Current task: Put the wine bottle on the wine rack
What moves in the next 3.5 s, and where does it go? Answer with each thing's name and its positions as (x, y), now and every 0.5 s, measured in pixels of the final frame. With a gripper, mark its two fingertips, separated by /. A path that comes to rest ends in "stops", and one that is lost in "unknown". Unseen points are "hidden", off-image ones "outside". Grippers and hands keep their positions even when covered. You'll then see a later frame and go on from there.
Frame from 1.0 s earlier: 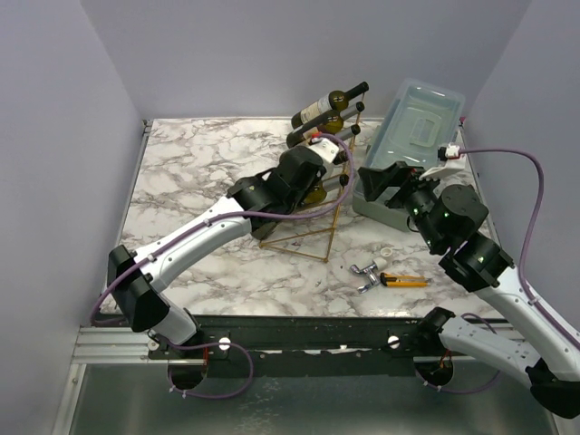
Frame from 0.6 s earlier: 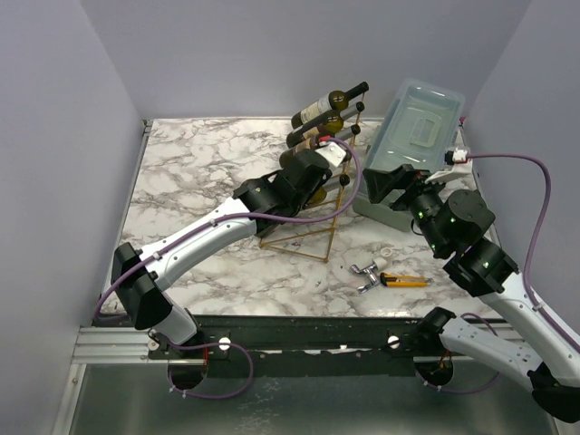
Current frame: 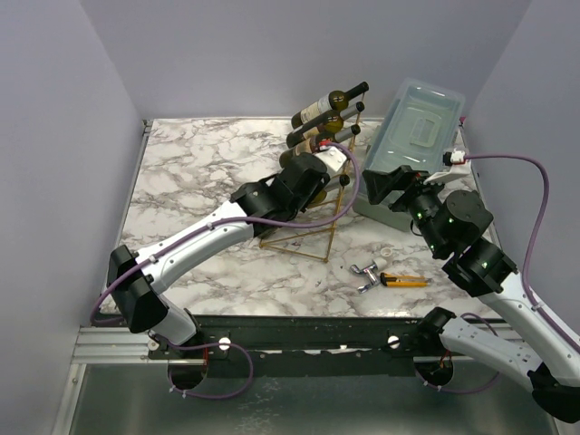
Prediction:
robot's left gripper: (297, 183)/(305, 190) (302, 188)/(310, 195) (308, 192)/(315, 199) (313, 204)/(325, 217) (311, 205)/(328, 224) (304, 202)/(324, 223) (289, 176)/(318, 201) (239, 146)/(280, 168)
robot's right gripper: (367, 170)/(397, 172) (367, 171)/(397, 173) (366, 171)/(397, 174) (366, 172)/(397, 174) (366, 172)/(397, 174) (365, 172)/(396, 175) (368, 169)/(401, 170) (401, 151)/(437, 150)

